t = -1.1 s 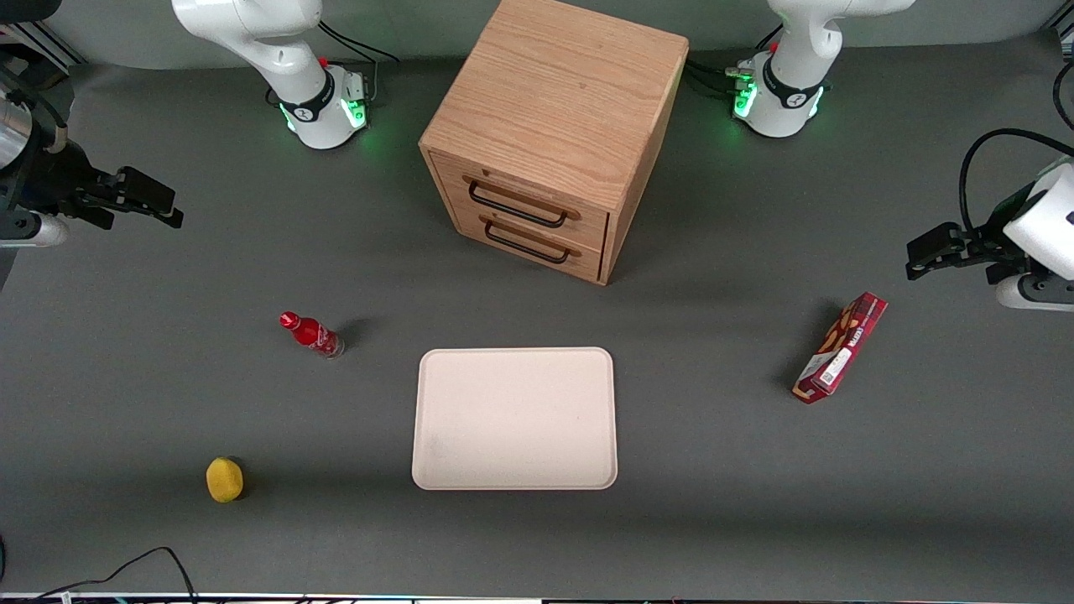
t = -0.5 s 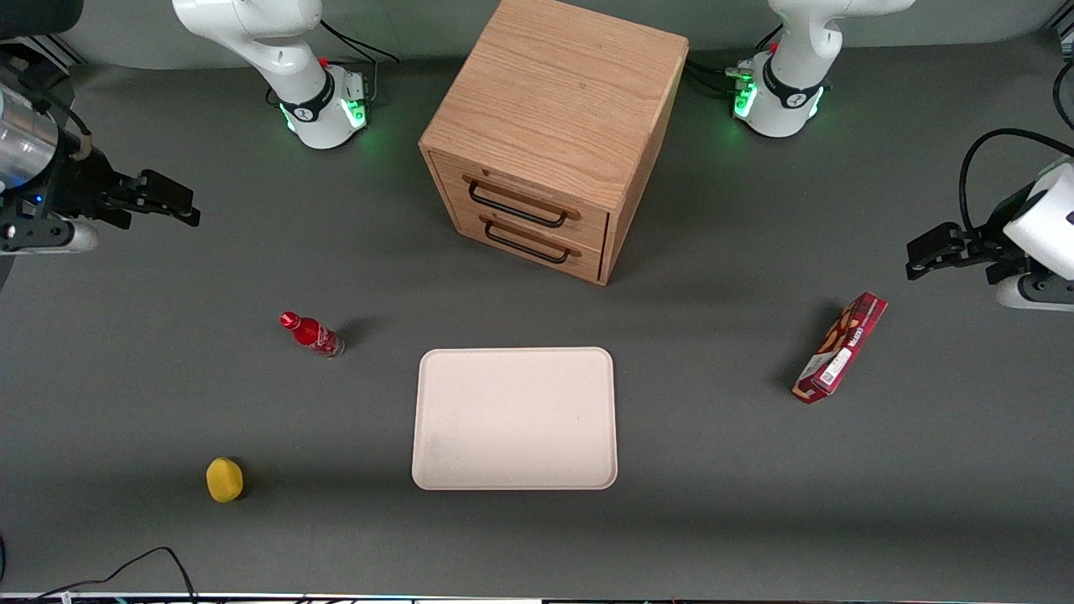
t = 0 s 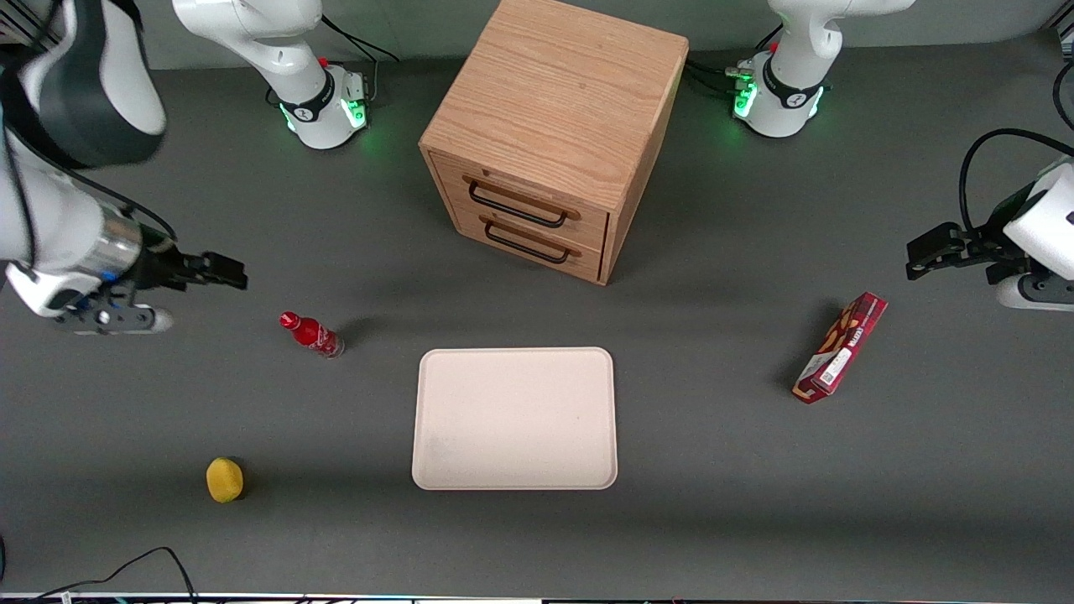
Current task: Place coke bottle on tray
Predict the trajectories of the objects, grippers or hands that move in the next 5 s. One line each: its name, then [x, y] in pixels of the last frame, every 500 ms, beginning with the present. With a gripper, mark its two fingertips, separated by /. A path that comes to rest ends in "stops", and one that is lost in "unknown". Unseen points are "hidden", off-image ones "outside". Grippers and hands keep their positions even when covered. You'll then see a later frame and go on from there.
red coke bottle: [312, 334] [312, 334] [312, 334] [309, 334] [275, 319] [235, 302] [234, 305] [379, 397] [430, 441] [428, 445] [433, 453]
gripper: [190, 287]/[246, 285] [249, 320]/[298, 318] [263, 320]/[307, 317] [281, 322]/[301, 320] [280, 321]/[297, 320] [191, 278]/[212, 277] [188, 290]/[210, 287] [351, 385]/[371, 381] [407, 427]/[425, 424] [406, 432]/[424, 429] [390, 440]/[439, 433]

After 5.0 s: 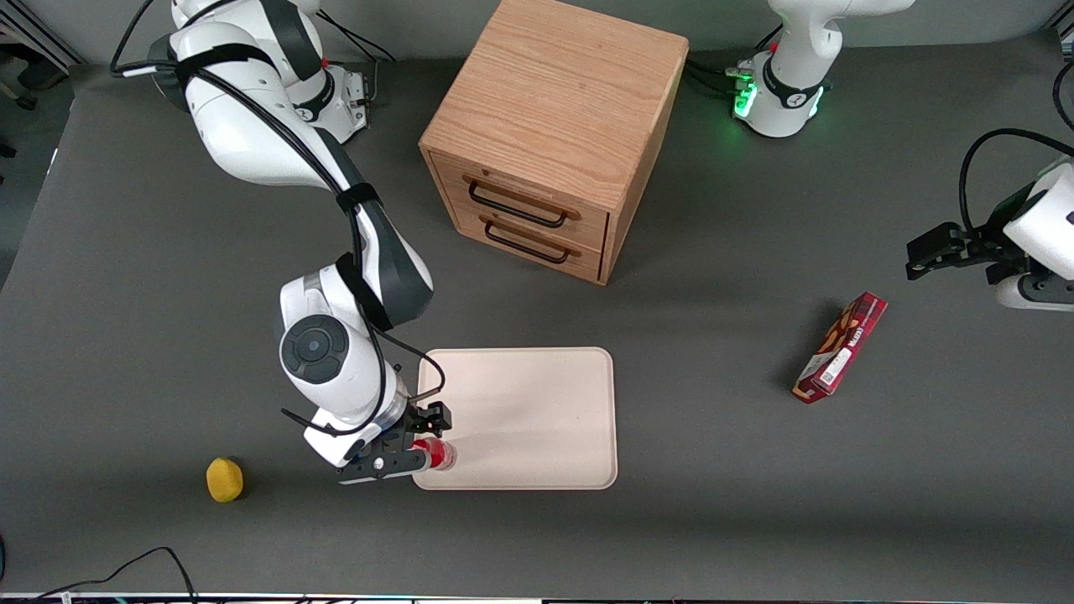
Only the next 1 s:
gripper: [391, 440]/[438, 433] [317, 387]/[375, 382] [214, 288]/[270, 289]

